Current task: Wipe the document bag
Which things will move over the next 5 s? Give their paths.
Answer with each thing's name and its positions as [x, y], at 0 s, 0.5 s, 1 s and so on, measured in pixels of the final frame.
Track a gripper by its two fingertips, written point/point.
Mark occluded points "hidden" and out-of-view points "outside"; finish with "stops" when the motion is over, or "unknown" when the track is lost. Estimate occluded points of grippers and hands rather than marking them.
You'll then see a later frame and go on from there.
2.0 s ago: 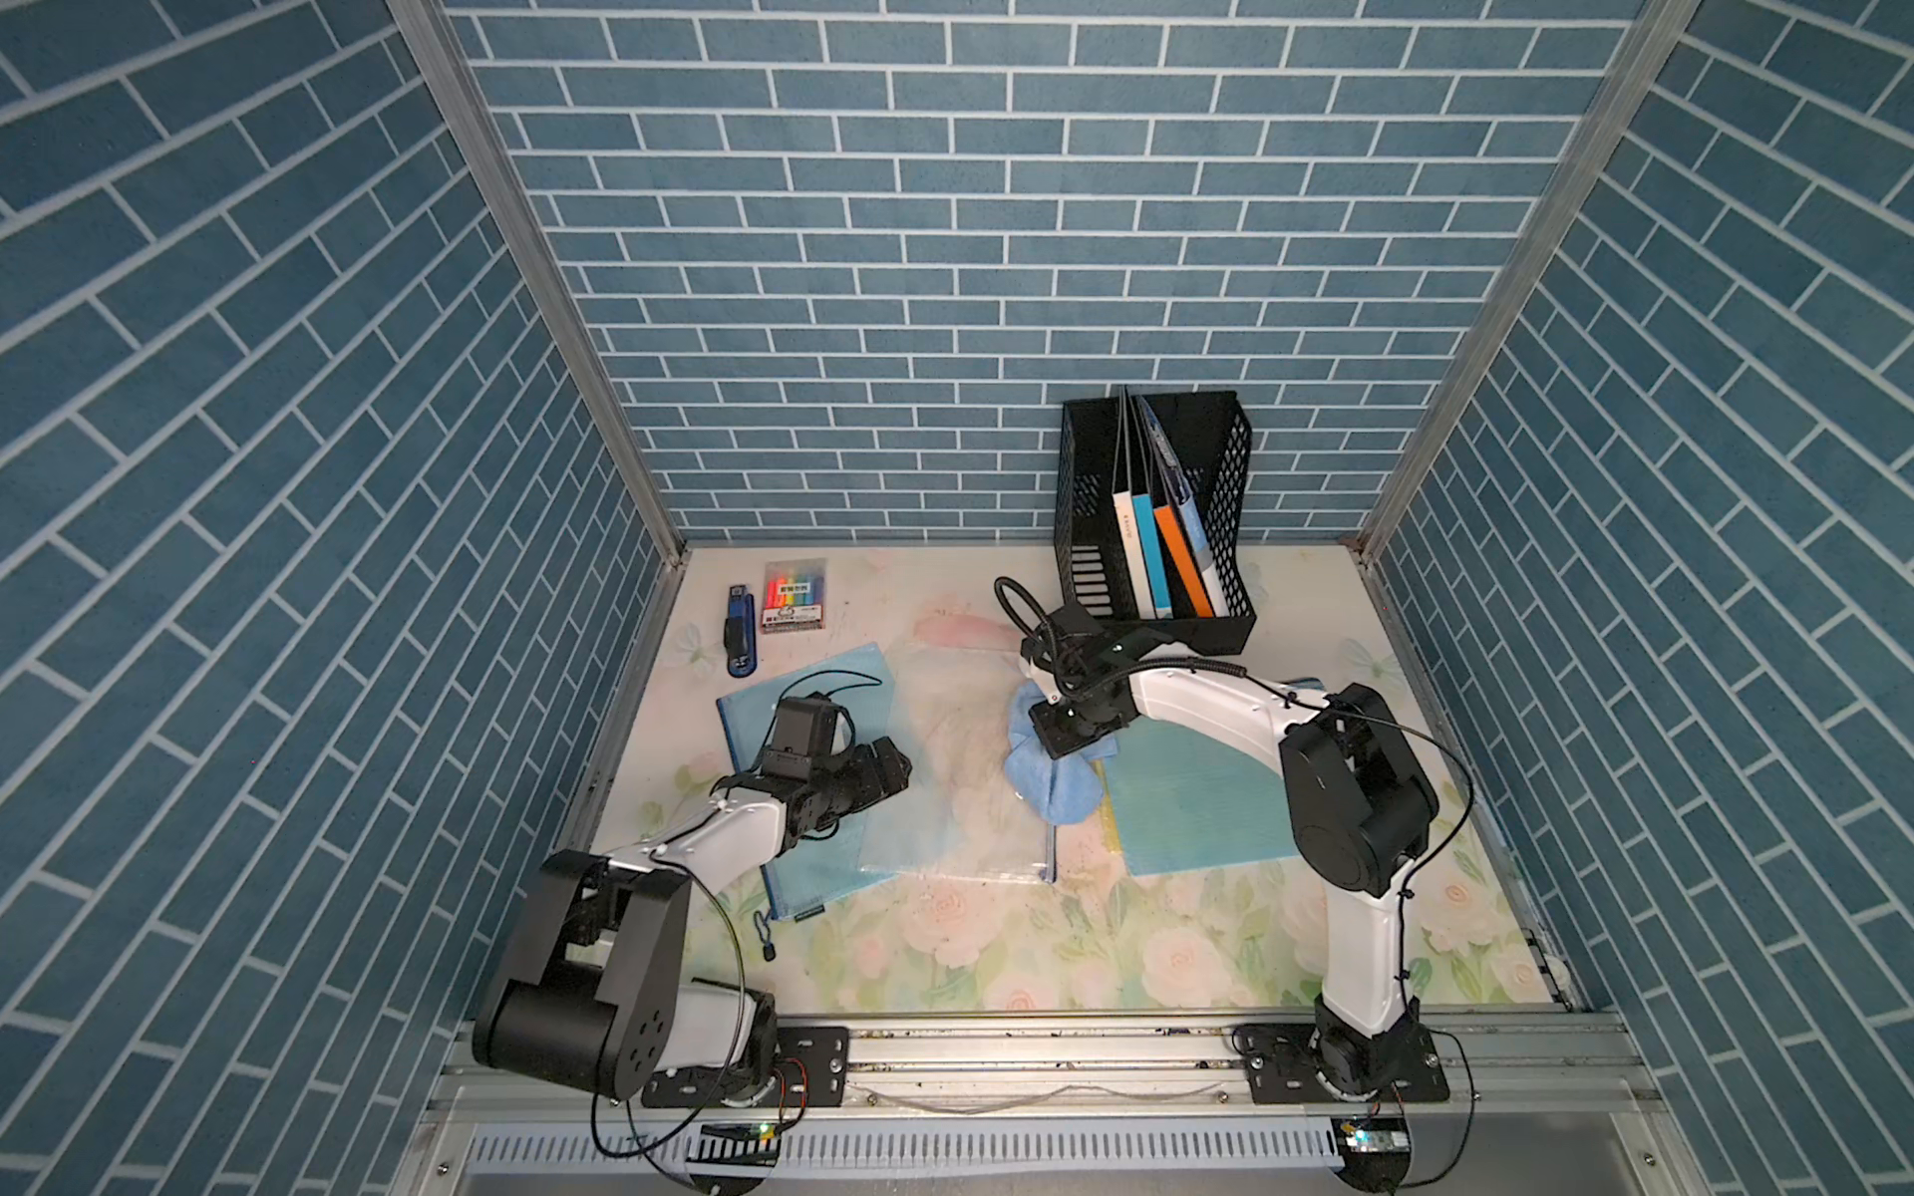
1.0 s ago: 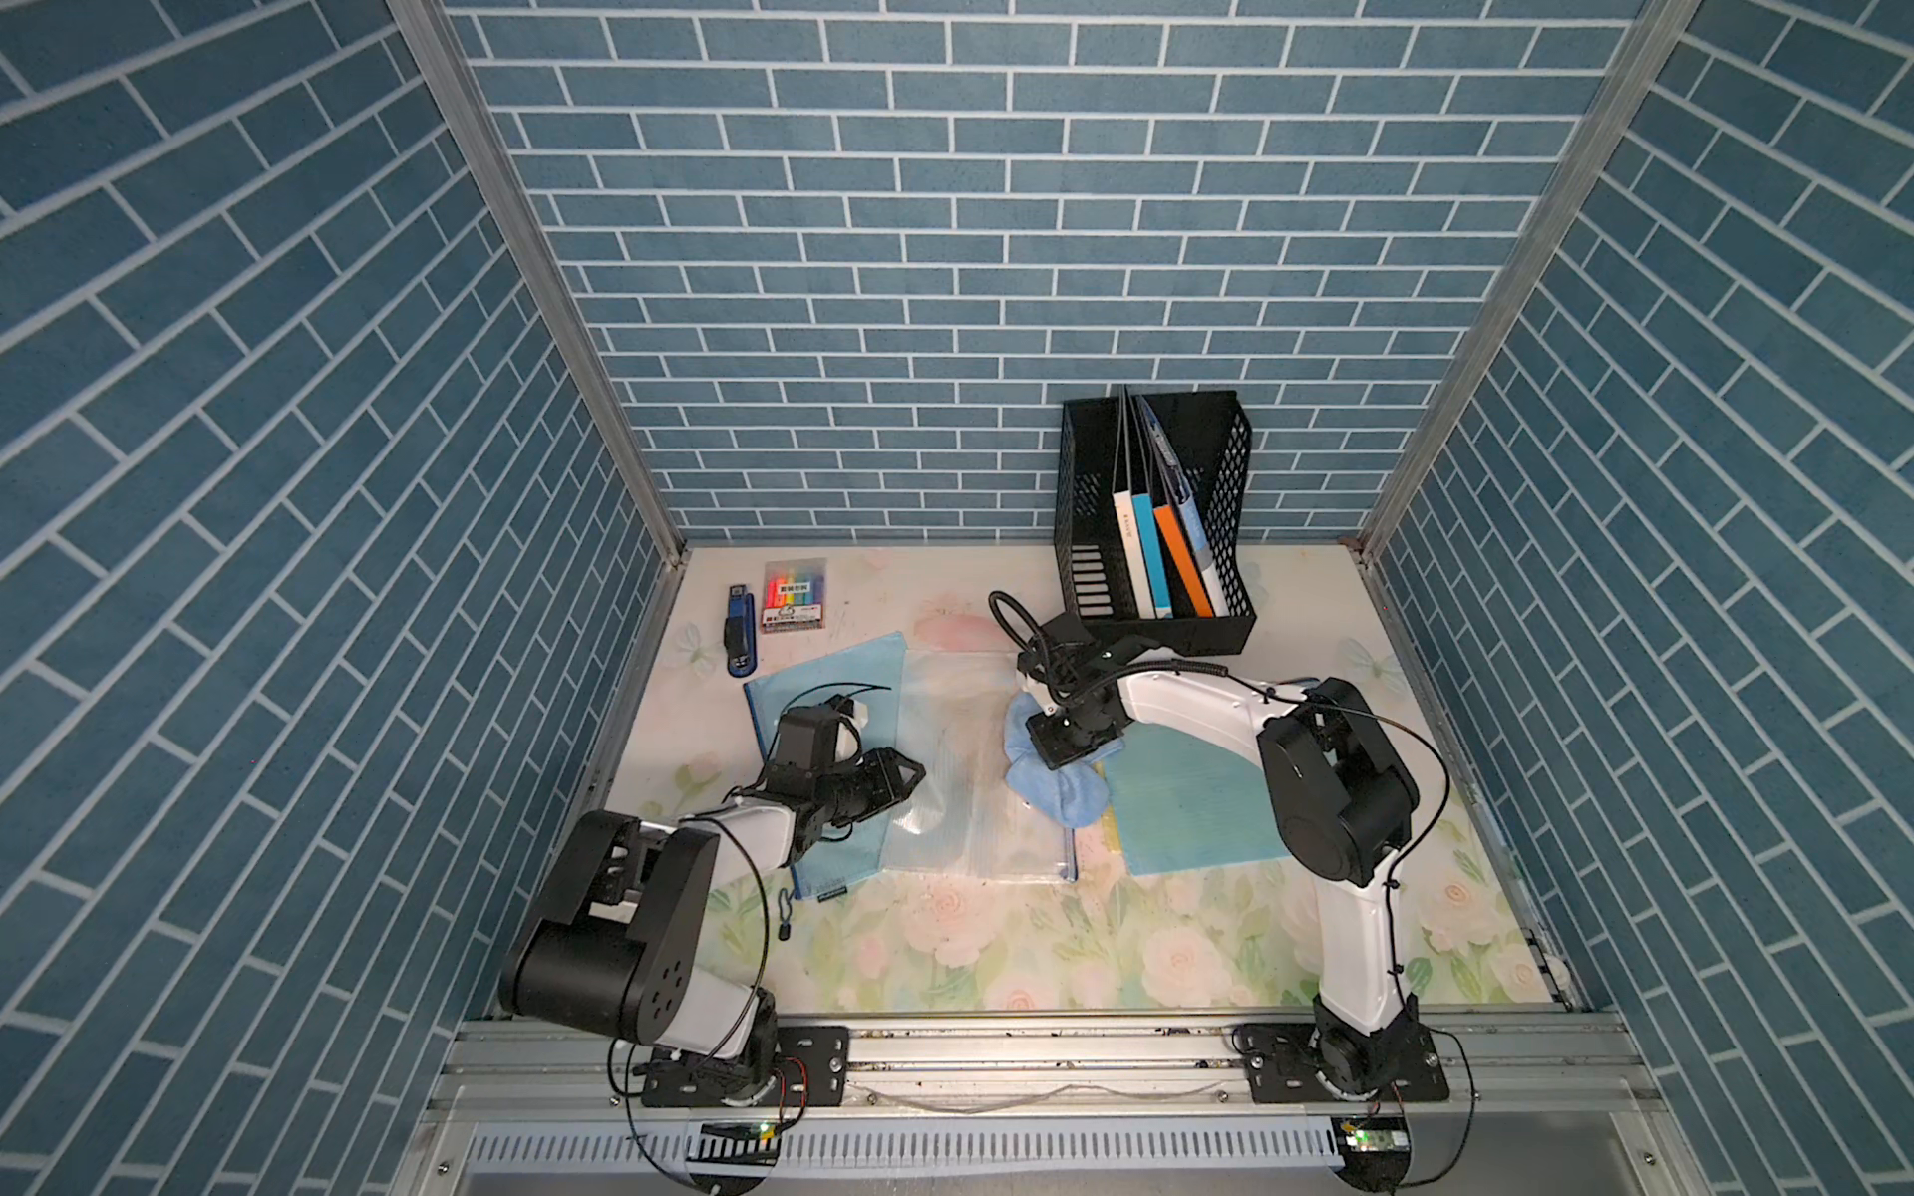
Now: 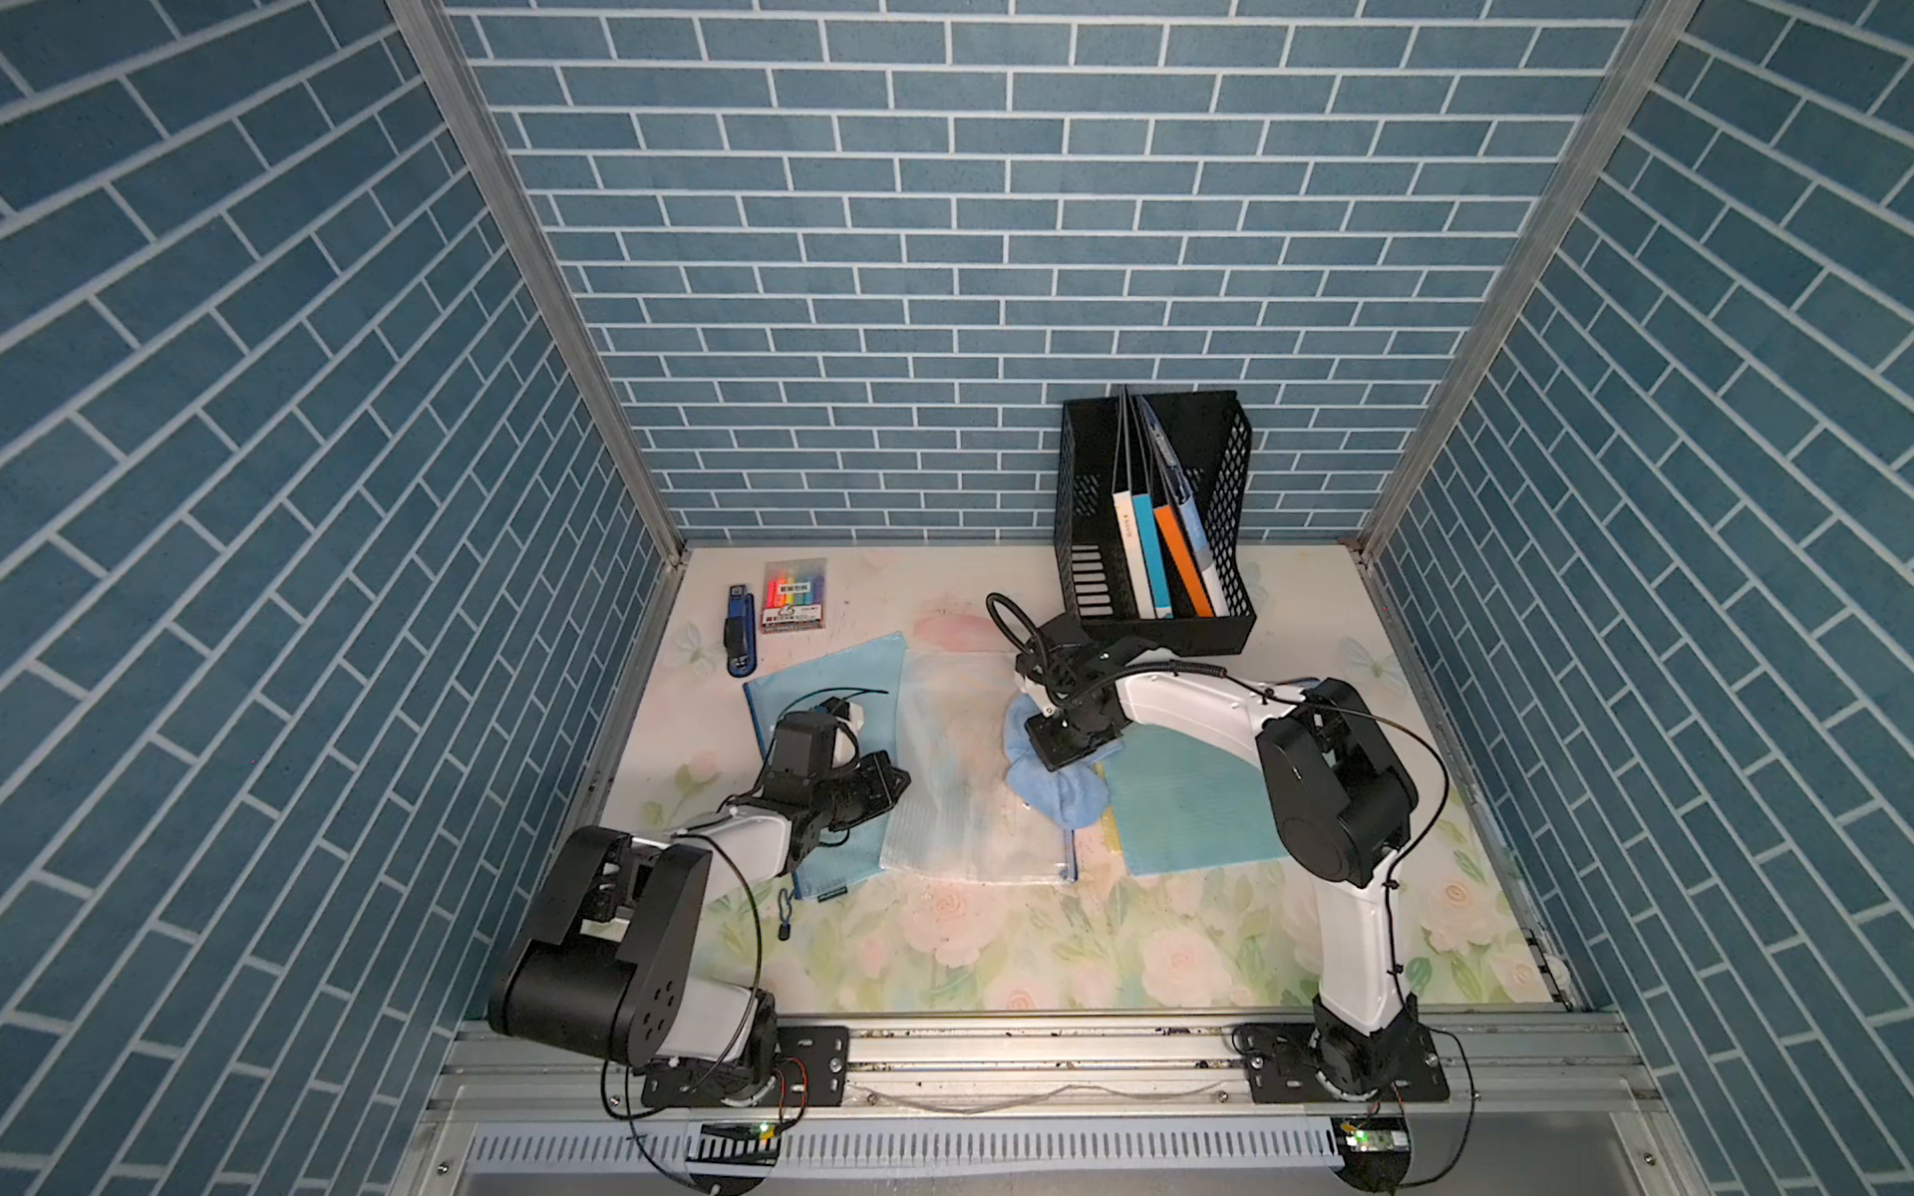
light blue cloth: [1053, 762] [961, 759] [982, 710] [933, 719] [961, 717] [971, 746] [1012, 736] [946, 814] [1031, 757] [969, 821] [998, 808]
robot's right gripper: [1043, 757]/[1047, 755] [937, 770]/[941, 767] [991, 708]/[996, 706] [881, 741]/[885, 739] [1000, 684]/[1004, 682] [914, 802]/[917, 800] [1045, 701]/[1049, 701] [907, 820]/[911, 817] [1033, 738]/[1037, 736] [928, 839]/[931, 835] [1028, 776]/[1032, 774]

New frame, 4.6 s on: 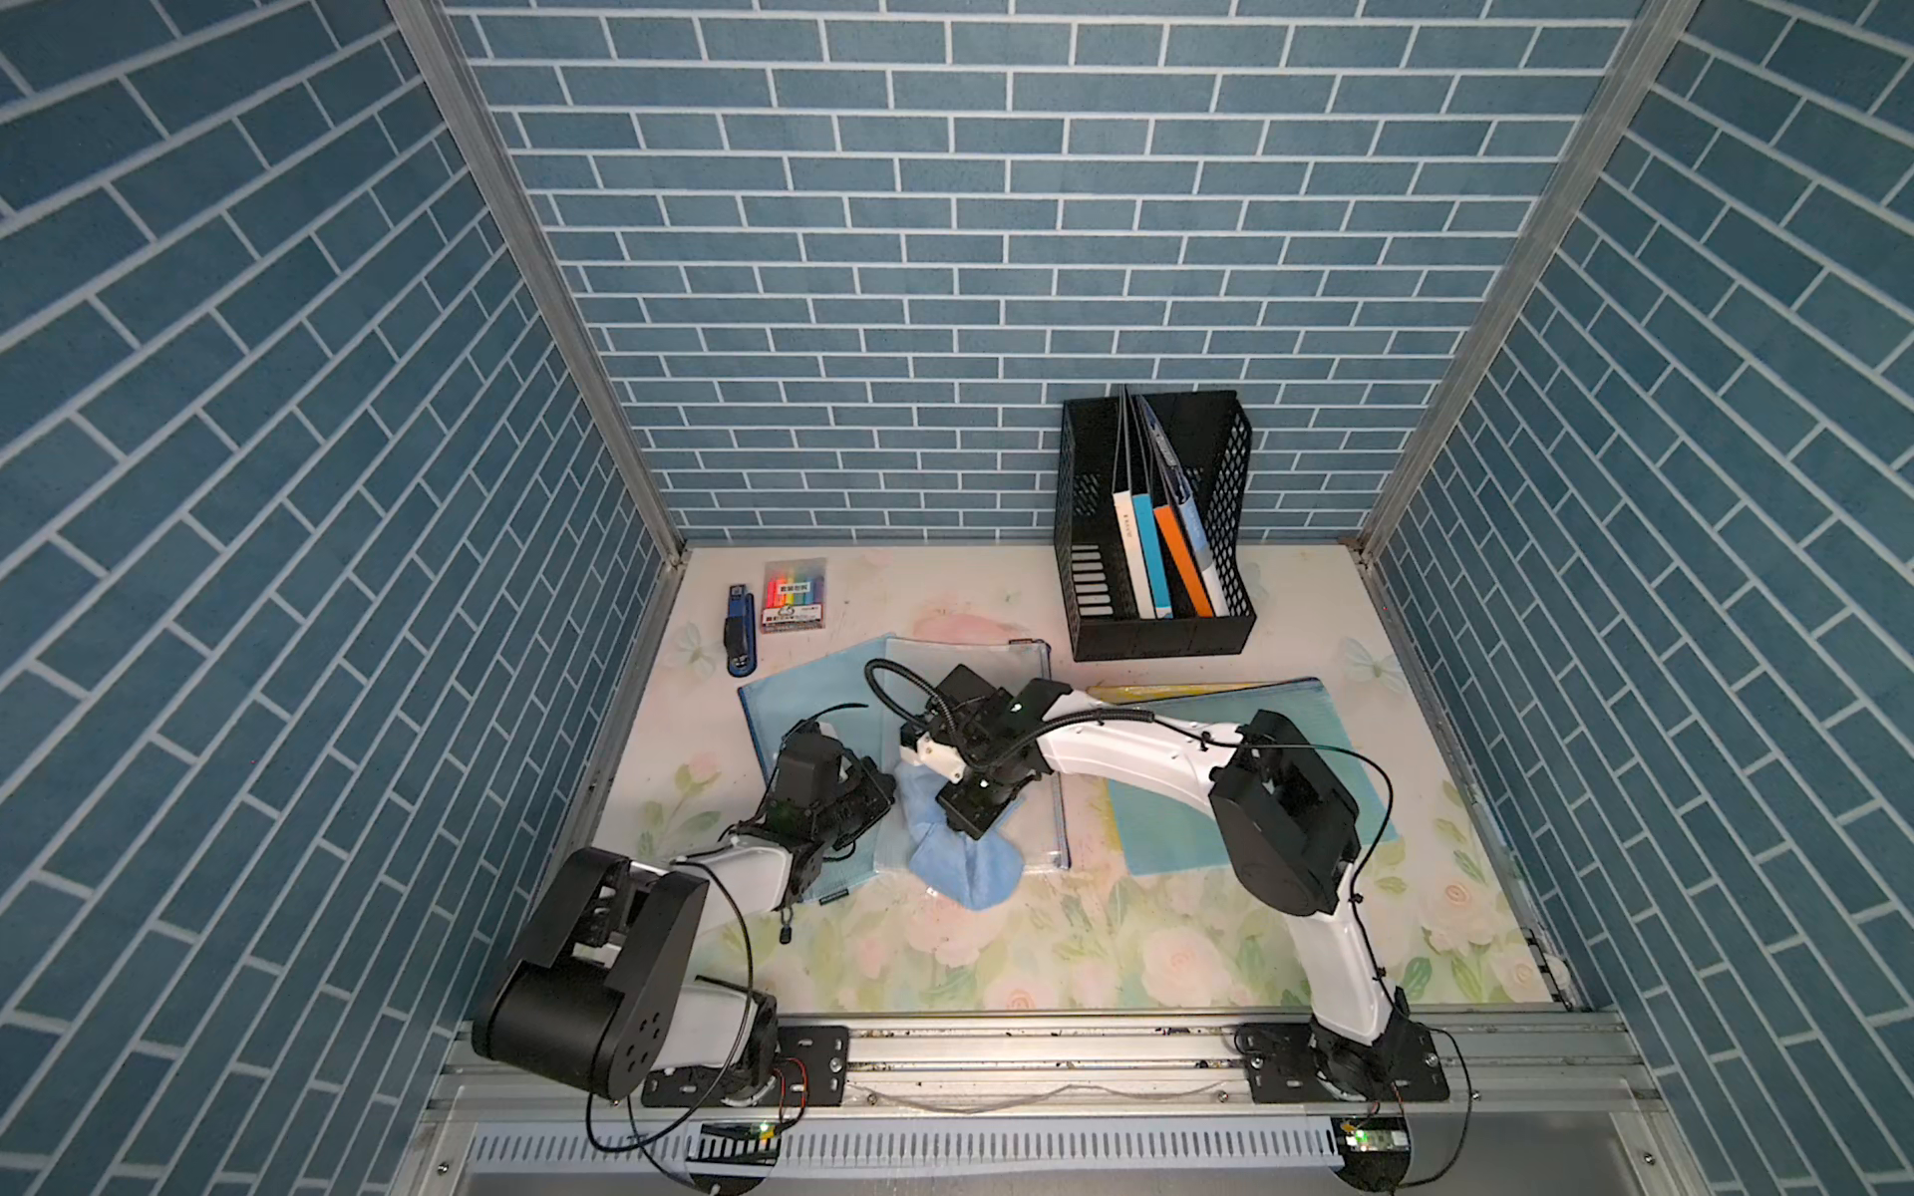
light blue cloth: [957, 834] [1008, 801] [957, 834] [1002, 759] [921, 825] [966, 785] [1050, 670] [1162, 581] [1231, 598] [1300, 615] [1339, 640]
clear document bag: [972, 756] [966, 750] [963, 750] [960, 753] [954, 756] [961, 745] [956, 715] [977, 682] [1050, 682] [1122, 682] [1177, 687]
robot's left gripper: [892, 782]/[893, 782] [890, 781]/[890, 781] [889, 780]/[889, 779] [887, 783]/[887, 782] [886, 787]/[887, 787] [893, 779]/[893, 778] [891, 697]/[892, 696] [1009, 643]/[1011, 643] [1077, 627]/[1078, 628] [1161, 680]/[1162, 681] [1193, 720]/[1194, 721]
robot's right gripper: [954, 824]/[957, 821] [998, 790]/[1001, 787] [958, 818]/[962, 815] [991, 750]/[996, 748] [897, 821]/[901, 819] [970, 773]/[974, 772] [1029, 665]/[1033, 664] [1202, 563]/[1207, 563] [1314, 579]/[1319, 580] [1323, 607]/[1328, 609] [1344, 630]/[1348, 632]

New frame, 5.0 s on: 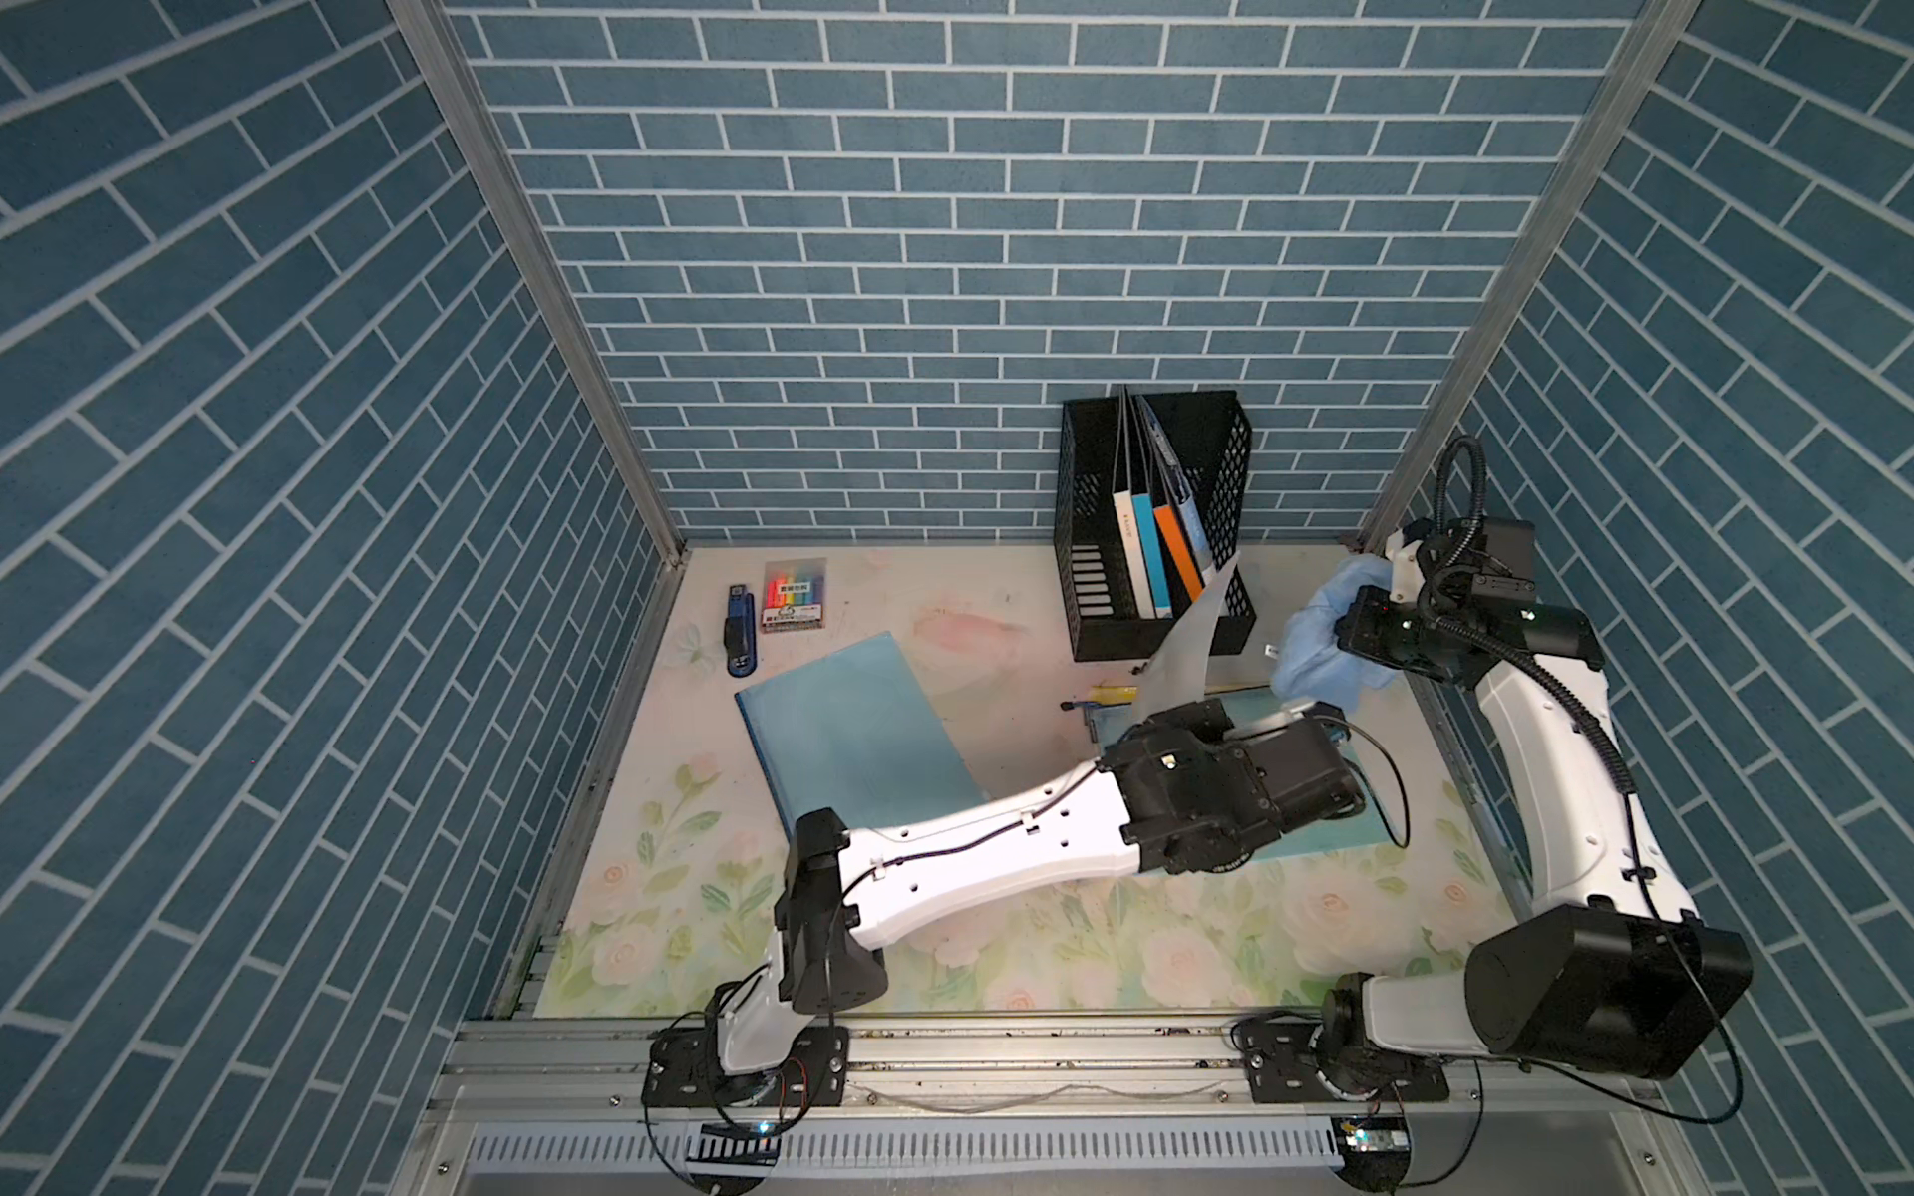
light blue cloth: [1337, 637] [1373, 679] [1361, 694] [1304, 701] [1159, 687] [1015, 674] stops
clear document bag: [1178, 682] [1154, 765] [1178, 801] stops
robot's left gripper: [1193, 716]/[1194, 718] [1191, 786]/[1191, 787] [1199, 846]/[1199, 847] [1179, 888]/[1178, 902] [1146, 879]/[1152, 945] [1061, 888]/[1086, 955] [995, 844]/[1046, 896] [956, 828]/[1018, 846] [987, 807]/[1047, 810] stops
robot's right gripper: [1340, 627]/[1345, 629] [1381, 664]/[1385, 667] [1368, 676]/[1372, 678] [1317, 690]/[1321, 692] [1178, 669]/[1182, 670] [1005, 660]/[1009, 659] [987, 686]/[1042, 672] [1029, 665]/[1087, 650] [1249, 704]/[1300, 718] [1240, 723]/[1277, 729] [1244, 725]/[1258, 726]

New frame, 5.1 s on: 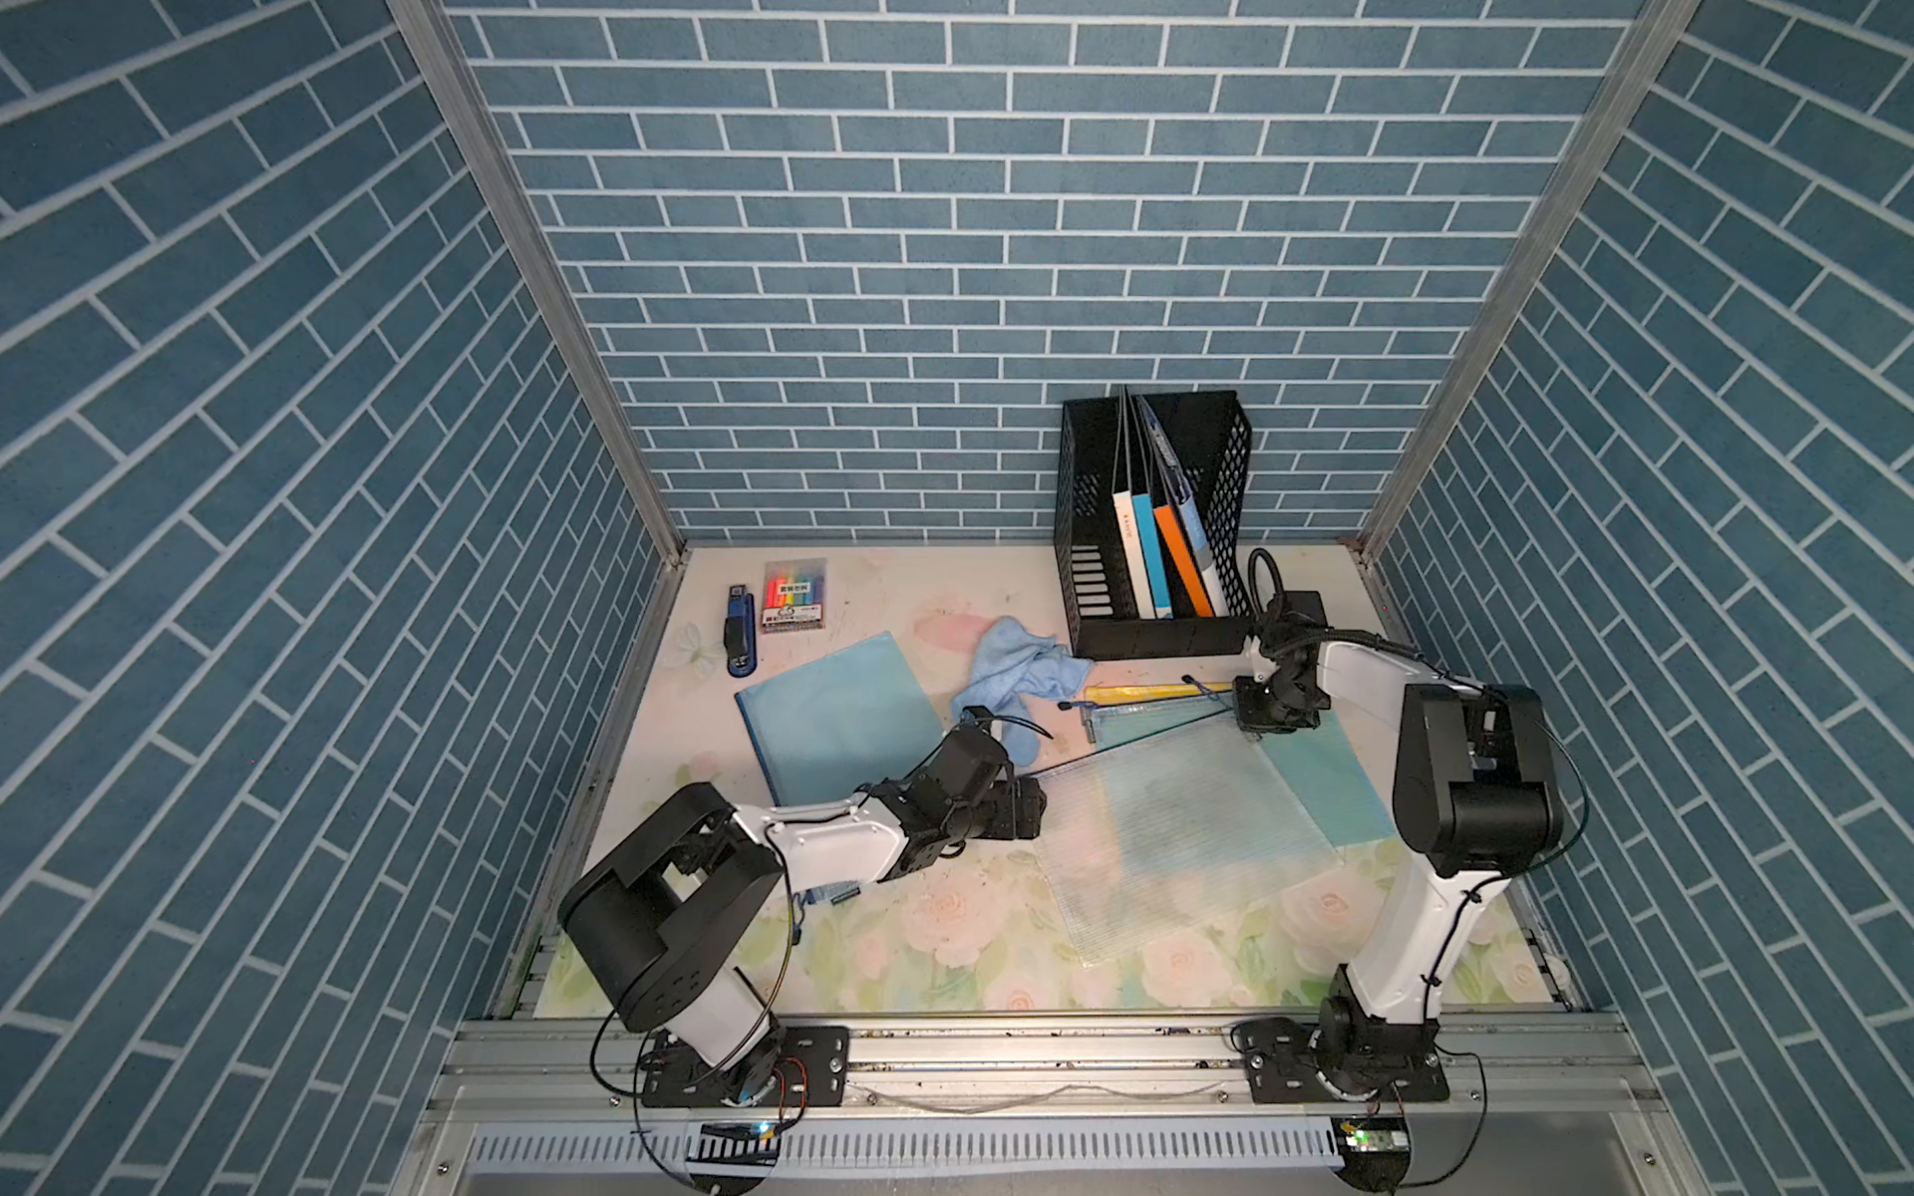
light blue cloth: [1014, 688] [1014, 688] [1014, 688] [1014, 688] [1014, 688] [1013, 688] [1011, 690] [1004, 695] [999, 701] [986, 727] [962, 774]
clear document bag: [1169, 807] [1169, 807] [1203, 801] [1235, 795] stops
blue document bag: [861, 762] [861, 762] [861, 762] [861, 762] [861, 762] [862, 762] [864, 762] [880, 756] [889, 759] [900, 764] [914, 768]
robot's left gripper: [983, 799]/[1043, 800] [978, 790]/[1037, 790] [937, 768]/[997, 764] [907, 769]/[969, 761] [807, 777]/[864, 741] [748, 847]/[791, 796] [769, 805]/[802, 771] [795, 793]/[798, 790] [804, 797]/[805, 796] [817, 796]/[818, 795] [835, 803]/[840, 799]
robot's right gripper: [1243, 725]/[1251, 725] [1246, 728]/[1247, 728] [1303, 701]/[1304, 701] [1338, 710]/[1339, 710] [1314, 652]/[1385, 669] [1160, 643]/[1225, 633] [1009, 708]/[1062, 683] [994, 707]/[1040, 685] [1000, 708]/[1005, 705] [968, 686]/[969, 684] [952, 774]/[955, 771]

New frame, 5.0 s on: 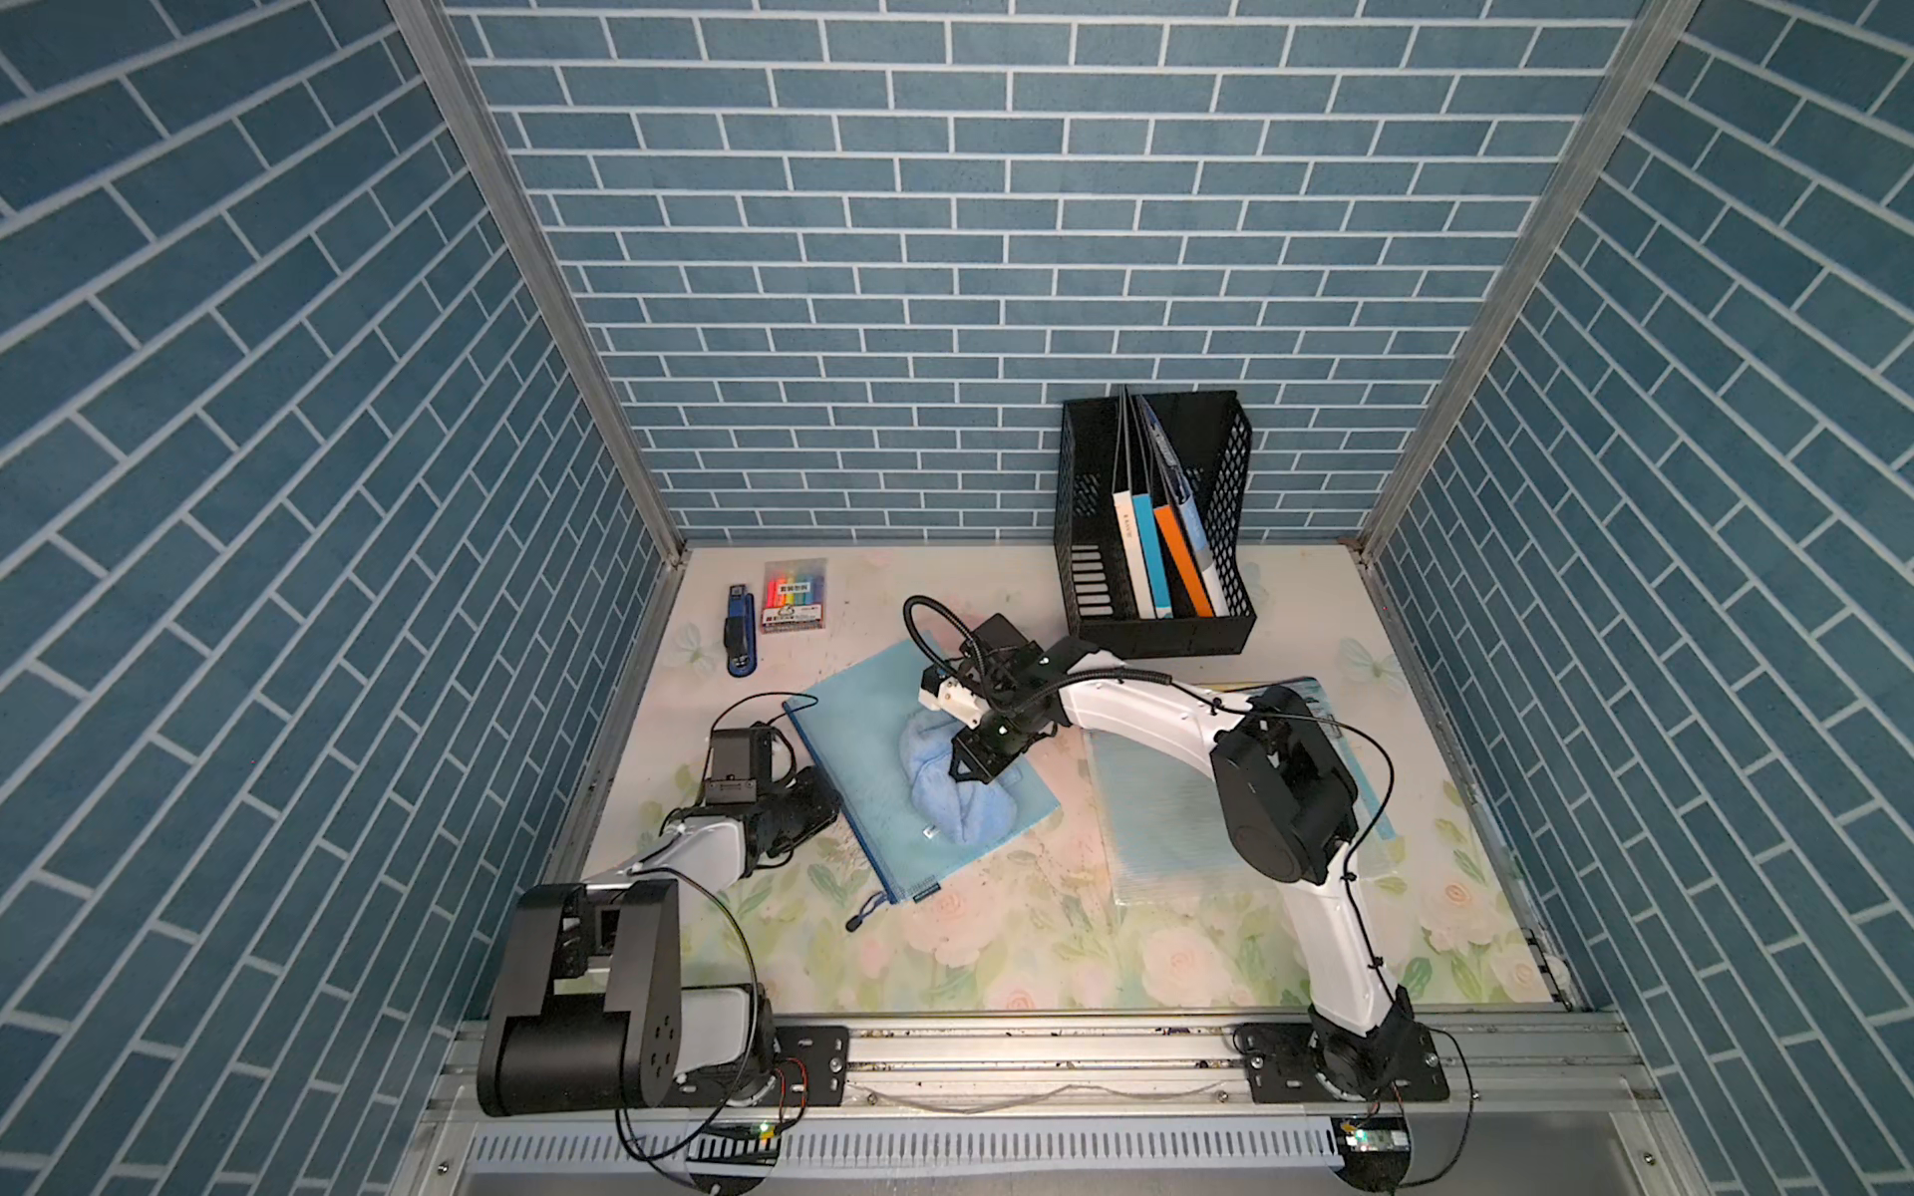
light blue cloth: [960, 777] [963, 788] [965, 792] [961, 784] [957, 779] [960, 758] [973, 735] [974, 715] [953, 709] [948, 706] [941, 728]
blue document bag: [915, 768] [921, 767] [925, 765] [929, 765] [938, 764] [955, 767] [969, 777] [976, 789] [979, 801] stops
robot's left gripper: [833, 805]/[841, 798] [821, 803]/[849, 779] [845, 795]/[853, 788] [851, 794]/[852, 793] [873, 799]/[874, 798] [879, 799]/[881, 798] stops
robot's right gripper: [952, 777]/[959, 771] [949, 793]/[989, 752] [926, 800]/[961, 758] [947, 779]/[953, 771] [918, 800]/[922, 796] [989, 726]/[994, 724] [909, 774]/[913, 771] [944, 720]/[948, 718] [879, 752]/[883, 749] [971, 670]/[976, 669] [884, 783]/[888, 780]

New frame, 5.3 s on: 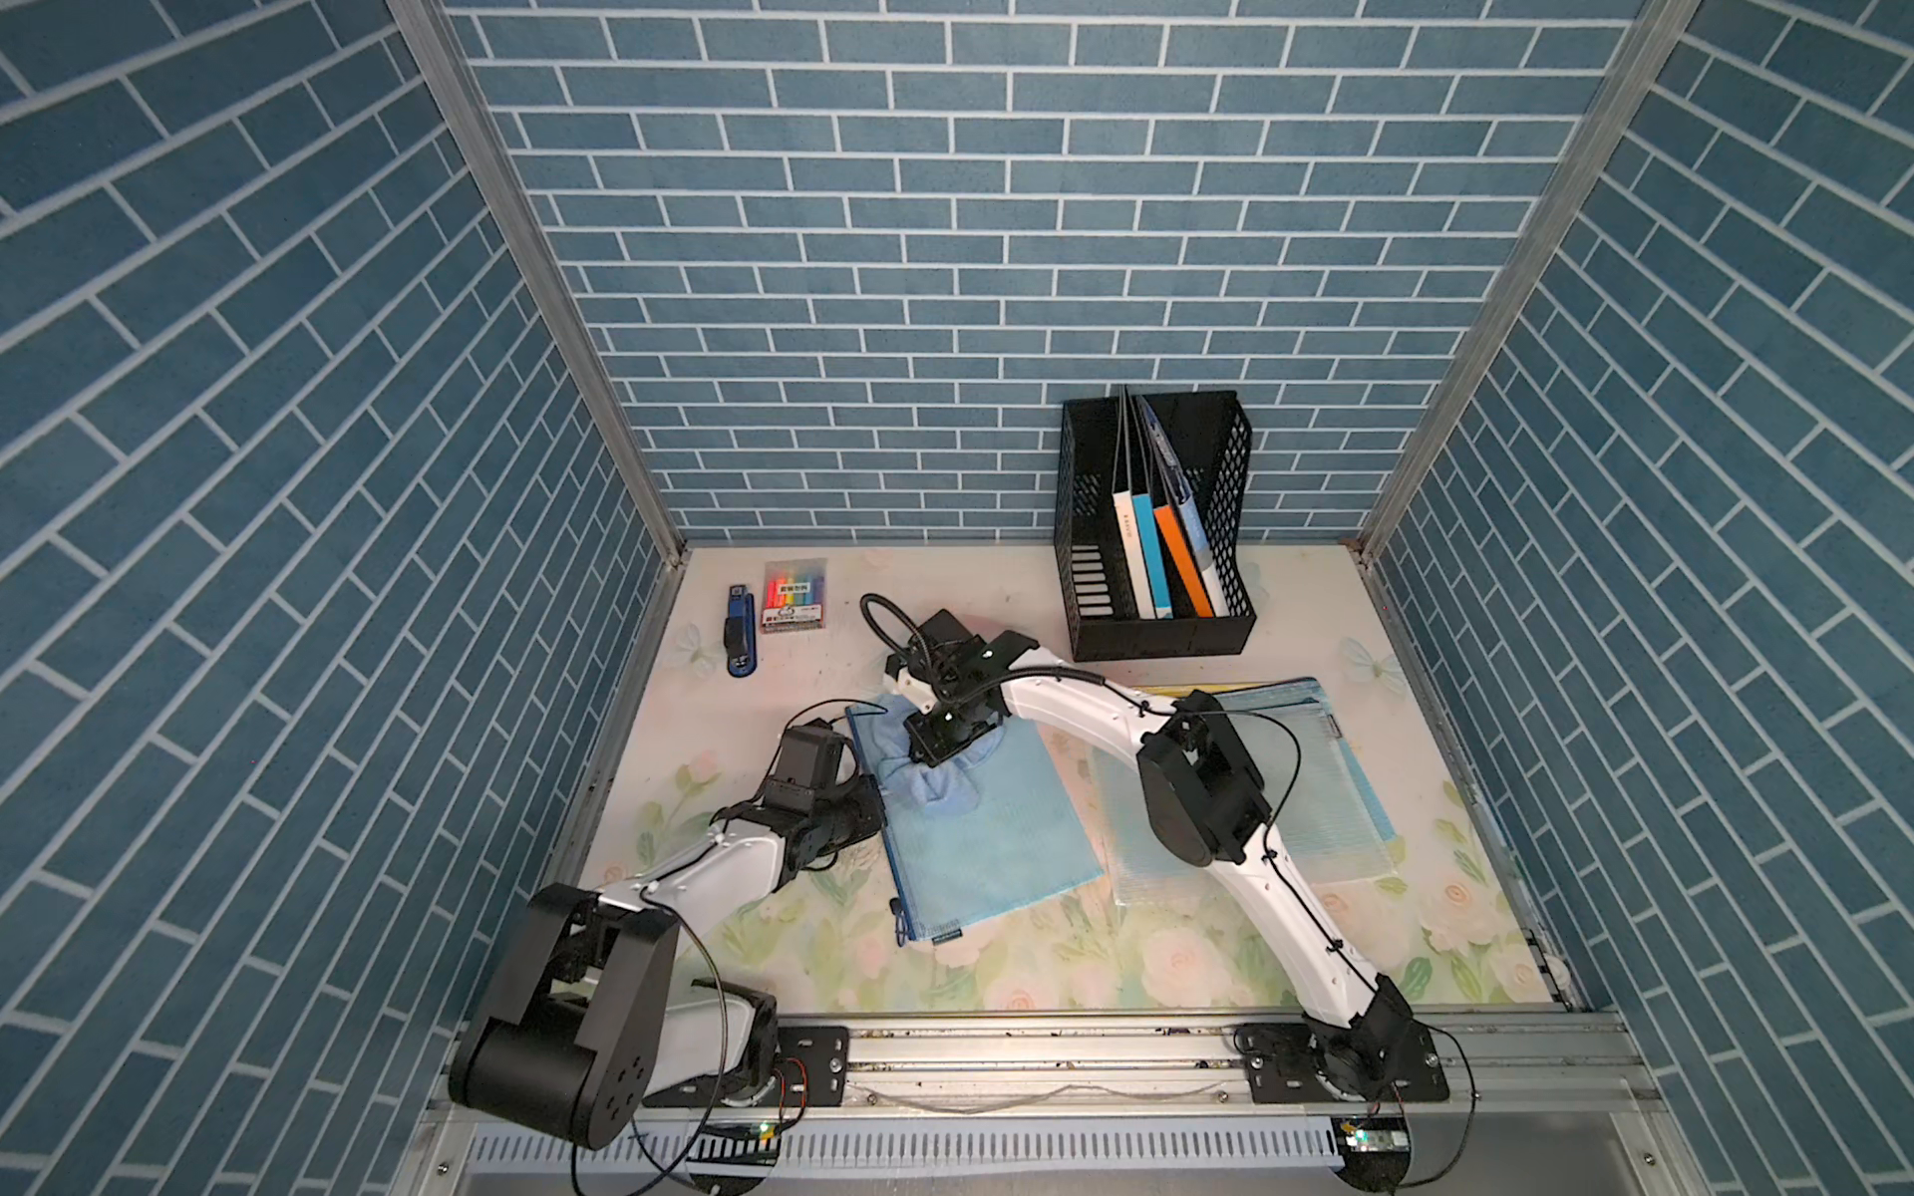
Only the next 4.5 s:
light blue cloth: [927, 753] [987, 730] [972, 761] [958, 793] [967, 827] [1023, 771] [997, 699] [979, 679] stops
blue document bag: [972, 807] [972, 804] [960, 788] [949, 772] [934, 764] [911, 758] [872, 759] [848, 755] [858, 745] [873, 753]
robot's left gripper: [878, 808]/[880, 808] [875, 801]/[877, 800] [869, 792]/[870, 791] [868, 782]/[869, 781] [856, 777]/[857, 777] [844, 775]/[845, 774] [812, 765]/[813, 764] [789, 728]/[790, 726] [812, 711]/[813, 710] [865, 715]/[865, 714]
robot's right gripper: [914, 756]/[919, 754] [963, 734]/[968, 732] [924, 801]/[928, 798] [953, 781]/[958, 778] [960, 840]/[964, 836] [1017, 757]/[1022, 754] [976, 680]/[980, 678] [945, 681]/[978, 664] [939, 635]/[991, 604] [1023, 660]/[1074, 628]

